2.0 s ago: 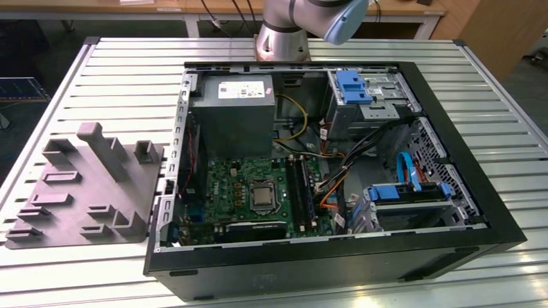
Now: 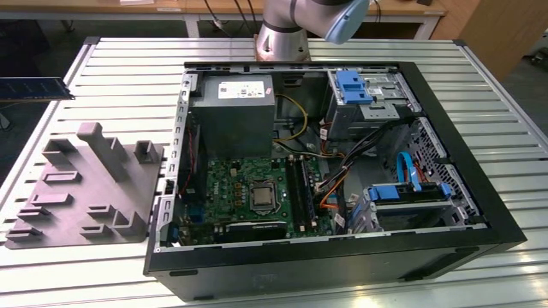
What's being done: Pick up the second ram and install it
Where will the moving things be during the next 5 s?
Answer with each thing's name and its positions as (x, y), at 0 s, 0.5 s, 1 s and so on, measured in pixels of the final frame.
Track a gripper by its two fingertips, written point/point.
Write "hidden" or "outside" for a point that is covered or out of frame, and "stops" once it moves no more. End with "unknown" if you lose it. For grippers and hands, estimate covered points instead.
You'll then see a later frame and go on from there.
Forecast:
blue RAM stick: (0, 89) (1, 89) (8, 89) (20, 89) (34, 89) (50, 88) (66, 88) (82, 89) (103, 91) (124, 93) (145, 96)
gripper: outside outside (3, 96)/(2, 97) (19, 95)/(18, 96) (32, 95)/(31, 96) (46, 94)/(45, 95) (61, 94)/(61, 95) (77, 94)/(76, 95) (93, 94)/(93, 95) (115, 96)/(115, 97) (139, 100)/(139, 101)

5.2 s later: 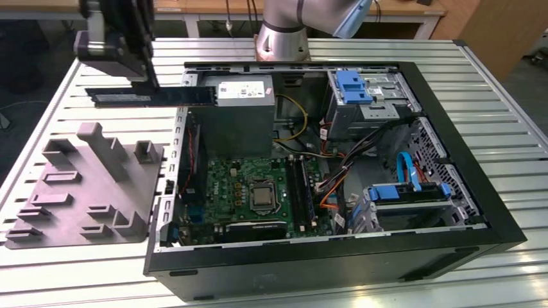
blue RAM stick: (153, 97) (171, 98) (189, 100) (206, 101) (220, 102) (236, 104) (254, 107) (256, 108) (256, 110) stops
gripper: (148, 101)/(148, 102) (170, 103)/(169, 104) (187, 104)/(187, 105) (202, 105)/(202, 106) (219, 105)/(219, 106) (237, 106)/(237, 107) (251, 110)/(251, 111) (254, 111)/(254, 112) (254, 113)/(254, 114) (254, 116)/(254, 117) (254, 117)/(254, 118)

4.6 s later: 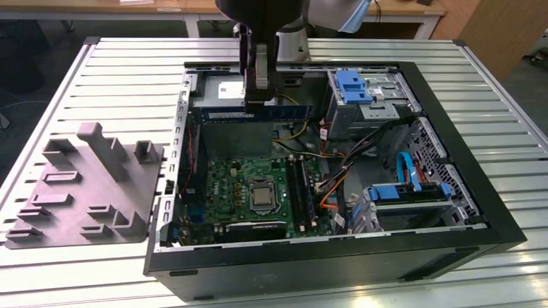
blue RAM stick: (256, 114) (256, 114) (256, 115) (256, 115) (256, 117) (256, 120) (255, 122) (255, 124) (256, 127) (257, 129) (260, 132)
gripper: (254, 117)/(254, 117) (254, 117)/(254, 118) (254, 117)/(254, 118) (254, 118)/(254, 119) (254, 120)/(254, 121) (254, 121)/(255, 122) (255, 123)/(255, 124) (255, 126)/(255, 127) (256, 129)/(256, 130) (257, 131)/(257, 132) (261, 134)/(261, 134)

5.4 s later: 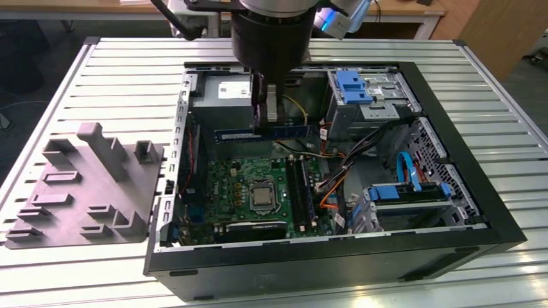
blue RAM stick: (263, 134) (262, 138) (263, 142) (266, 145) stops
gripper: (262, 137)/(262, 137) (263, 141)/(263, 141) (263, 145)/(263, 145) (266, 147)/(266, 148) stops

